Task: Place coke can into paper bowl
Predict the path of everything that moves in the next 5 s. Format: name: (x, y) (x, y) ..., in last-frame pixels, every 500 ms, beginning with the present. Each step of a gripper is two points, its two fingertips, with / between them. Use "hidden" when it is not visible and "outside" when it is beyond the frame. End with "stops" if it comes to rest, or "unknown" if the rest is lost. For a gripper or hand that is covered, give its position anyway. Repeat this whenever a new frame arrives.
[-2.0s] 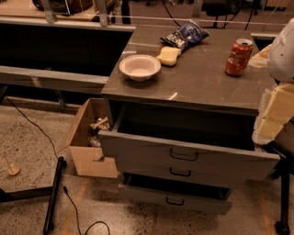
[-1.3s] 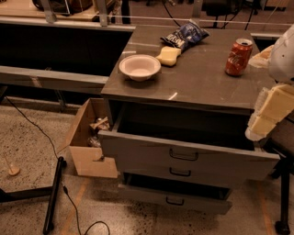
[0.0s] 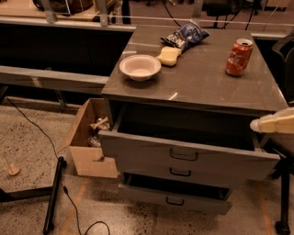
red coke can: (239, 57) (239, 57) (239, 57) (239, 57) (239, 57) (239, 57) (239, 57) (239, 57) (239, 57) (240, 56) (233, 47)
robot gripper: (251, 125)/(292, 85) (249, 108)/(292, 75) (249, 102)/(292, 71) (240, 94)/(292, 66) (229, 80)/(288, 58) (227, 76)/(285, 57) (229, 73)/(285, 56) (227, 68)/(279, 53) (223, 62)/(267, 49) (227, 56)/(256, 48) (222, 46)/(244, 40)

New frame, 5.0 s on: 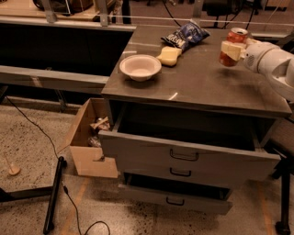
red coke can: (233, 47) (212, 39) (186, 41) (184, 40) (177, 37) (161, 35) (145, 36) (137, 44) (136, 52) (136, 52) (139, 51)
robot gripper: (222, 46)/(244, 40) (201, 38)/(222, 32) (175, 41)/(195, 33) (173, 40)/(193, 32) (166, 37)/(186, 29) (151, 36)/(169, 28) (135, 38)/(153, 28) (127, 46)/(144, 35) (126, 55)/(143, 43) (127, 55)/(143, 43) (129, 54)/(145, 42)

